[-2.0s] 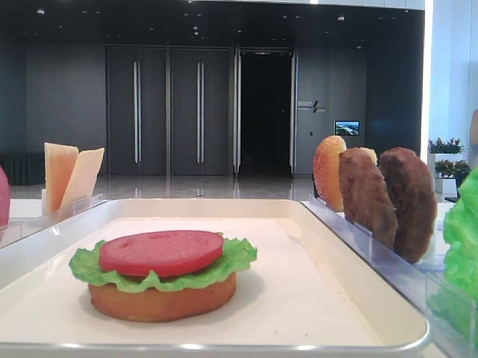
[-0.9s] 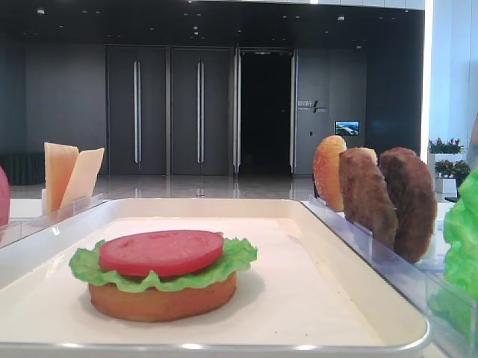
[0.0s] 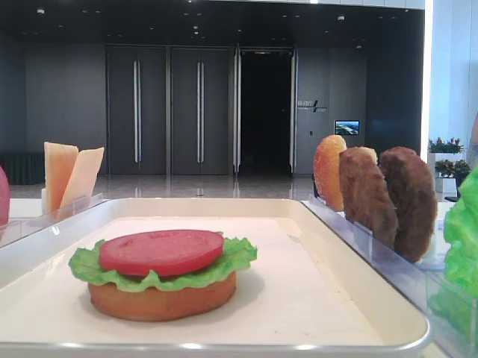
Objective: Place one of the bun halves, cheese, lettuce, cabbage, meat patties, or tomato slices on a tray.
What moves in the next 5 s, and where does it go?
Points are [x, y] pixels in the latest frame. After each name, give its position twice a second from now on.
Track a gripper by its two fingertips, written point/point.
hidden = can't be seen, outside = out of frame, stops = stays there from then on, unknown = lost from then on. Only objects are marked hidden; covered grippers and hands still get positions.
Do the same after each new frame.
robot's right gripper: outside outside [454, 12]/outside [363, 2]/[422, 15] [326, 82]/[384, 92] [312, 124]/[367, 130] [323, 156]/[377, 158] [321, 164]/[376, 166] [320, 165]/[375, 167] [313, 181]/[367, 182] [360, 182]/[375, 181]

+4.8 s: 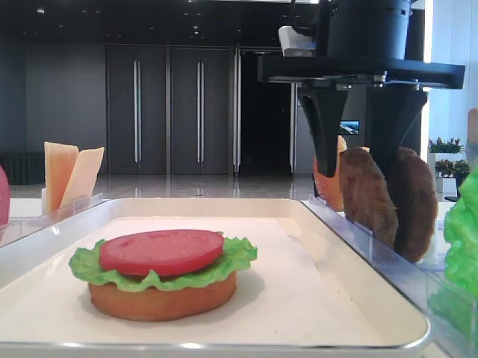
brown meat patty: [368, 201] [380, 199] [359, 151] [300, 103] [219, 79] [154, 76] [148, 114] [139, 154] [145, 180] [150, 198] [155, 205]
robot's right gripper: [327, 183]/[369, 183] [364, 182]/[379, 180] [351, 122]/[367, 122] [289, 43]/[306, 48] [217, 37]/[233, 50] [162, 31]/[180, 46] [131, 89]/[150, 105] [152, 121]/[167, 136] [159, 148]/[174, 163] [166, 169]/[180, 183] [166, 172]/[179, 187]

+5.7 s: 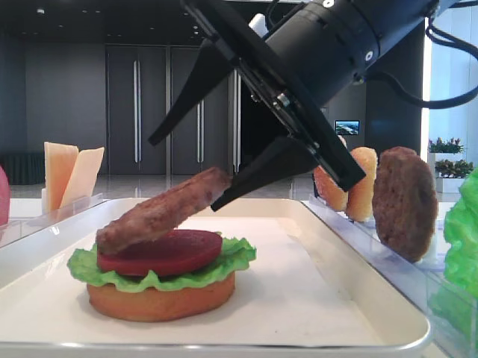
brown meat patty: [164, 211] [170, 228] [173, 237] stops
robot's right gripper: [151, 157]/[199, 207] [211, 157]/[267, 194] [247, 95]/[301, 123] [303, 56]/[354, 73] [438, 76]/outside outside outside outside outside outside outside

